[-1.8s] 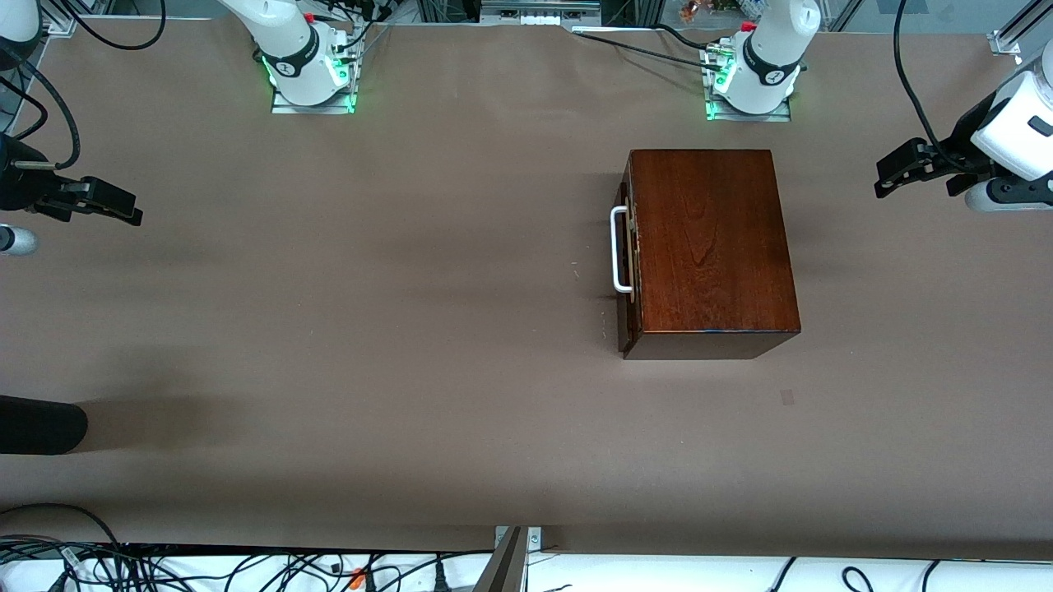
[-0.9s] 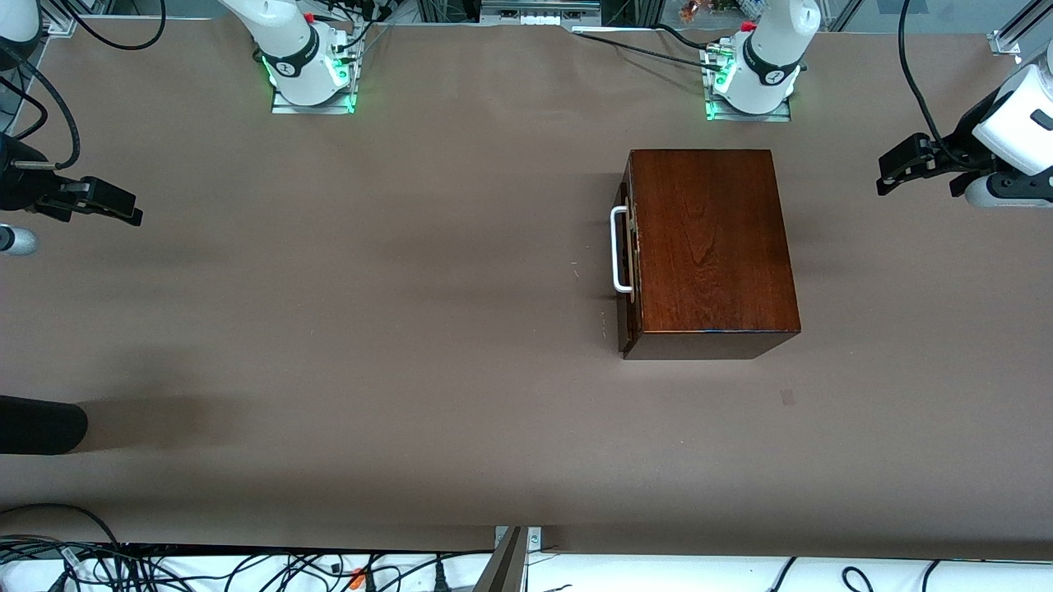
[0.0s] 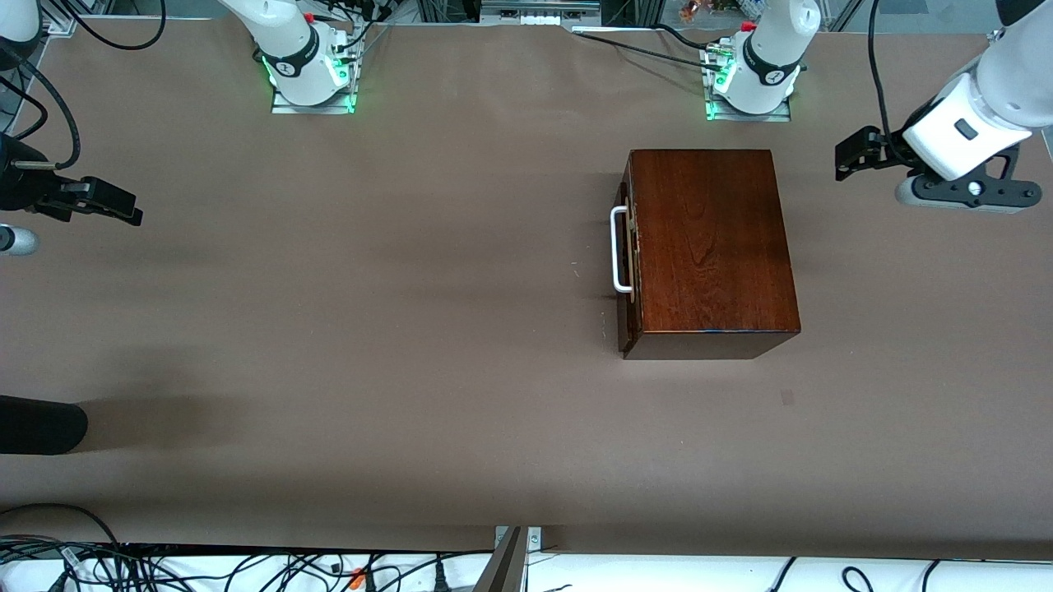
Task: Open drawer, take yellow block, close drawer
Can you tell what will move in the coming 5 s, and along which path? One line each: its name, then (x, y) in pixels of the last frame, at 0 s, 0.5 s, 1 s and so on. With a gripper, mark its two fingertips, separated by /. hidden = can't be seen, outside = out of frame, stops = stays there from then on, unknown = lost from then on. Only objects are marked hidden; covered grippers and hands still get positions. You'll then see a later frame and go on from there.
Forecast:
wooden drawer with white handle: (698, 252) (698, 252) (698, 252) (698, 252) (698, 252) (698, 252) (698, 252) (693, 252) (686, 252) (676, 252) (663, 252)
robot's left gripper: (841, 173)/(907, 179) (708, 155)/(770, 167) (598, 178)/(653, 185) (570, 211)/(618, 213) (568, 228)/(613, 230) (572, 237)/(616, 238) (575, 246)/(618, 246) (570, 250)/(614, 248) (561, 253)/(605, 250) (550, 252)/(594, 250) (527, 251)/(572, 251)

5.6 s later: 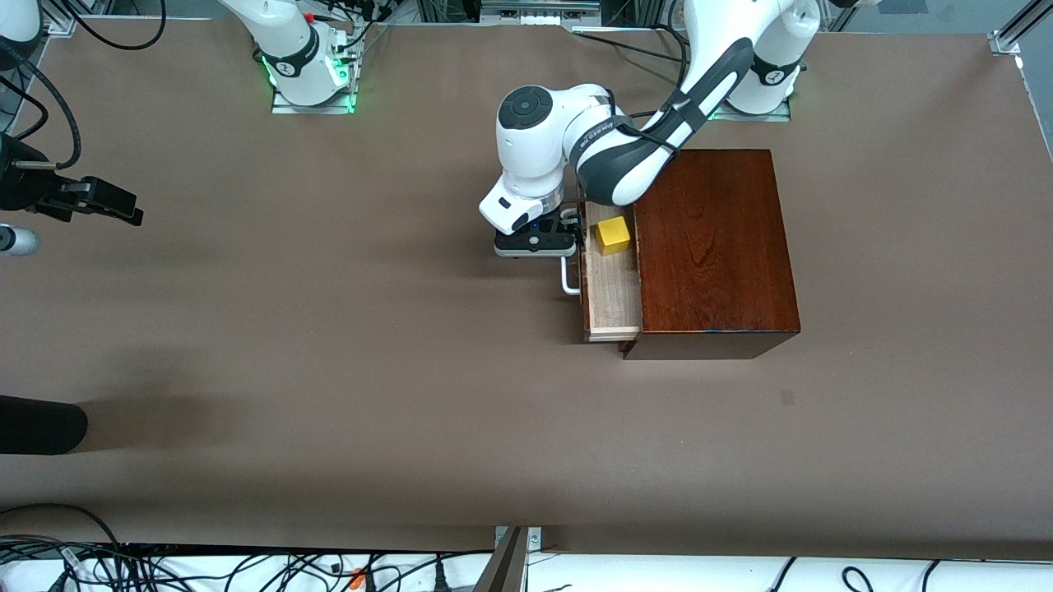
robot's left gripper: (518, 253)/(564, 253) (522, 214)/(573, 208) (627, 192)/(689, 189) (805, 201)/(876, 205) (880, 188)/(949, 195) (880, 183)/(947, 190) (884, 196)/(950, 193) (878, 192)/(943, 189) (877, 186)/(942, 183) stops
robot's right gripper: (73, 215)/(137, 219) (73, 215)/(137, 219) (76, 216)/(140, 220) (134, 212)/(197, 222) (236, 187)/(290, 215) (378, 158)/(414, 201) (521, 143)/(534, 190) (590, 167)/(592, 212) (606, 201)/(608, 244) stops

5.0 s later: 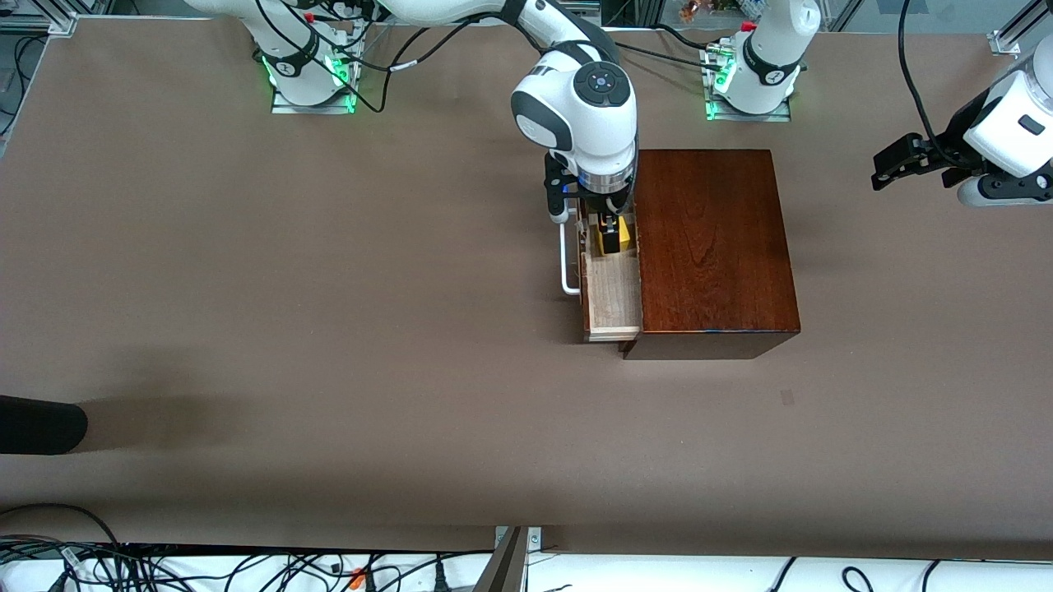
yellow block: (612, 235) (613, 233) (613, 227) (583, 203) (491, 194) (414, 203) (375, 216) (336, 229) (341, 236) (361, 241) (370, 243)
robot's left gripper: (877, 183)/(943, 180) (877, 183)/(942, 180) (877, 183)/(942, 180) (876, 183)/(942, 180) (876, 182)/(942, 180) (874, 182)/(940, 180) (866, 180)/(932, 179) (797, 147)/(860, 161) (697, 159)/(739, 200) (607, 205)/(622, 256) (566, 228)/(561, 276)
robot's right gripper: (605, 209)/(610, 249) (609, 219)/(613, 248) (610, 218)/(613, 241) (588, 191)/(592, 218) (490, 180)/(505, 208) (348, 178)/(370, 201) (288, 194)/(314, 207) (312, 225)/(337, 227) (327, 248)/(351, 248) (346, 247)/(370, 246) (354, 245)/(378, 244)

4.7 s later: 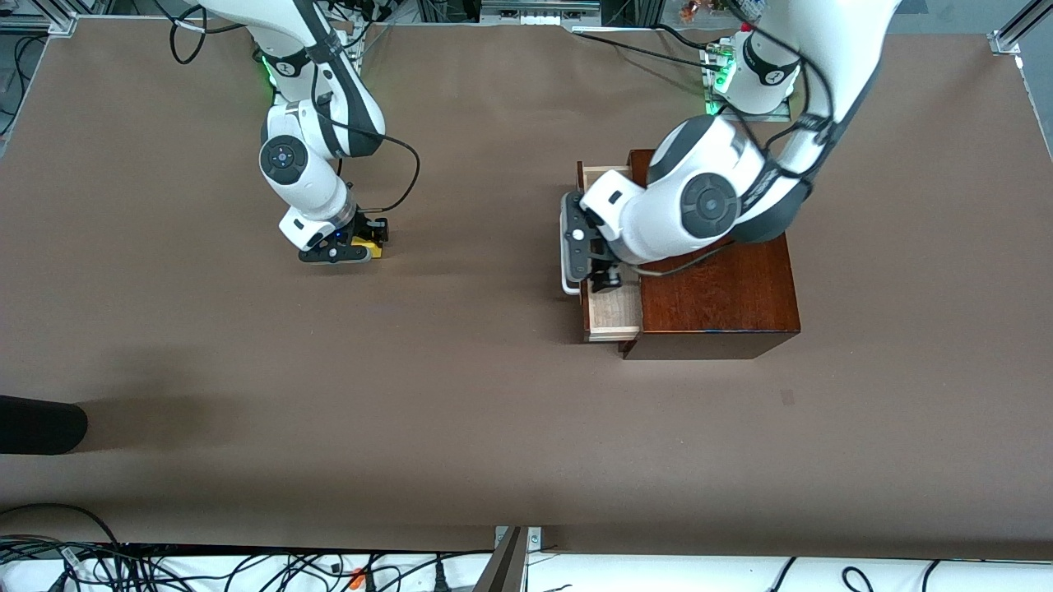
wooden drawer with white handle: (647, 252) (647, 252) (647, 252) (658, 252) (672, 252) (697, 252) stops
robot's left gripper: (583, 226)/(585, 276) (560, 225)/(552, 271) (554, 223)/(544, 266) (554, 225)/(545, 268) (578, 223)/(571, 267) (598, 231)/(594, 276) (605, 232)/(602, 278) (596, 225)/(598, 273) (634, 205)/(655, 254) (766, 204)/(807, 251) (858, 202)/(921, 236)
robot's right gripper: (354, 245)/(378, 244) (350, 243)/(384, 242) (339, 234)/(379, 233) (278, 219)/(320, 219) (176, 201)/(230, 201) (121, 187)/(183, 189) (104, 186)/(167, 190) (93, 188)/(157, 192) (89, 192)/(153, 196) stops

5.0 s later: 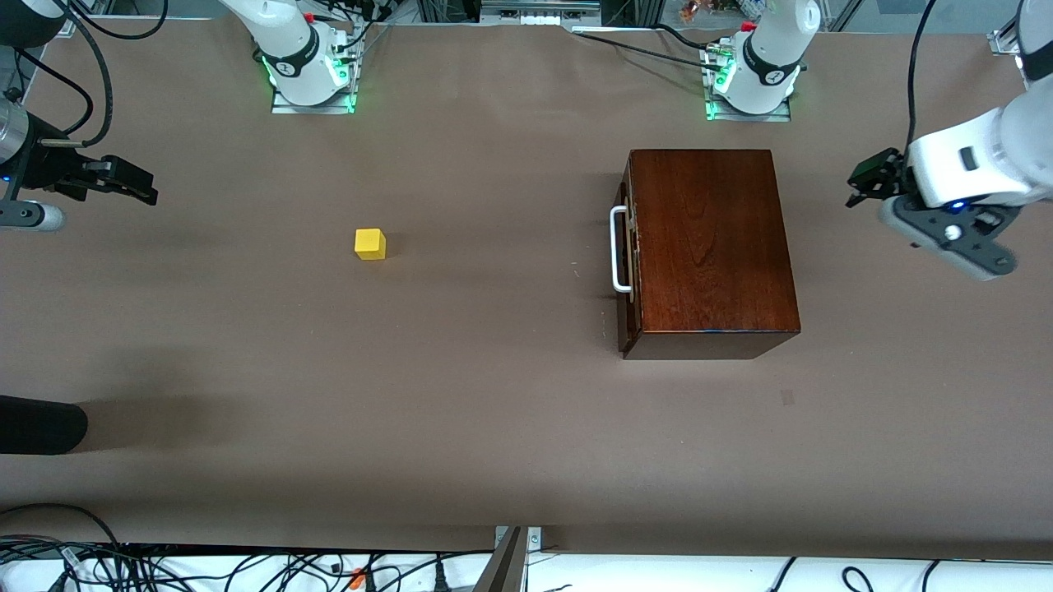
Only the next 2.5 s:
robot's left gripper: (855, 201)/(915, 238) (891, 210)/(962, 221) (899, 204)/(967, 201) (898, 203)/(966, 199) (891, 202)/(959, 198) (880, 198)/(947, 196)

